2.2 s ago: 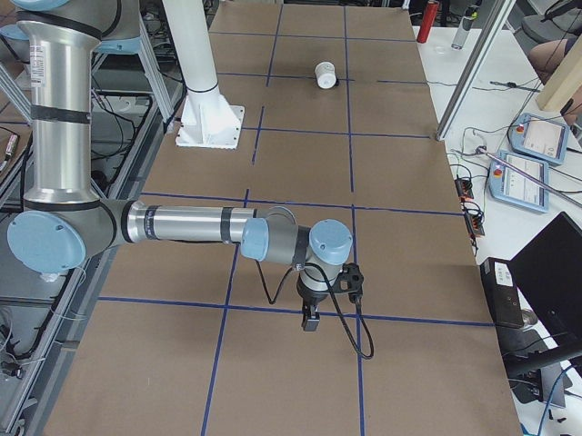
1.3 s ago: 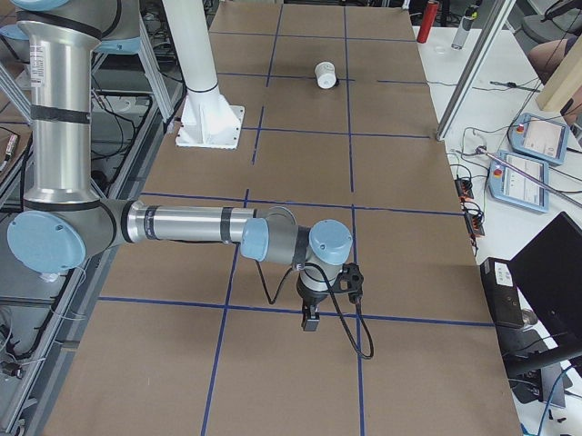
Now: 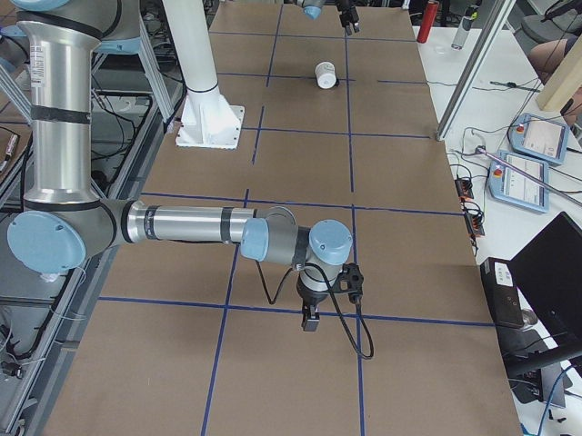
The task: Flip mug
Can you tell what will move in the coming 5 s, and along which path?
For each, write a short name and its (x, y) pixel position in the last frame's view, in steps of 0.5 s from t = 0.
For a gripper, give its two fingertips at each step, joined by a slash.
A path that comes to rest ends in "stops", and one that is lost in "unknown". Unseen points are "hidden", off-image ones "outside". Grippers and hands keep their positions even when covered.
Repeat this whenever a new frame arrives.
white mug: (326, 75) (326, 75) (326, 75) (326, 75) (326, 75) (330, 74) (335, 73) (337, 75) (335, 84) (332, 92) (326, 103)
right gripper: (349, 35)/(357, 31) (339, 46)/(347, 40) (328, 57)/(337, 49) (319, 66)/(327, 58) (323, 66)/(326, 62) (328, 65)/(331, 62) (334, 64)/(337, 62) (338, 67)/(341, 66) (337, 78)/(340, 78) (337, 89)/(339, 91) (332, 101)/(334, 104)

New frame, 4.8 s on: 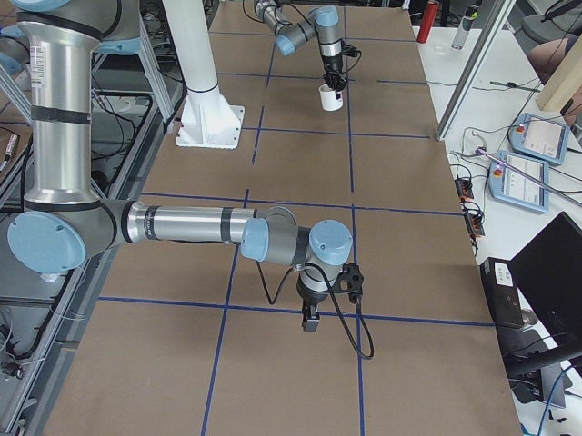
white mug: (331, 97) (320, 109) (310, 122) (306, 125) stops
right gripper: (336, 94)/(338, 97) (326, 108)/(328, 111) (315, 122)/(318, 125) (310, 126)/(315, 131) (308, 125)/(315, 132) (324, 95)/(329, 101) (340, 63)/(343, 68) (351, 43)/(353, 47) outside outside outside

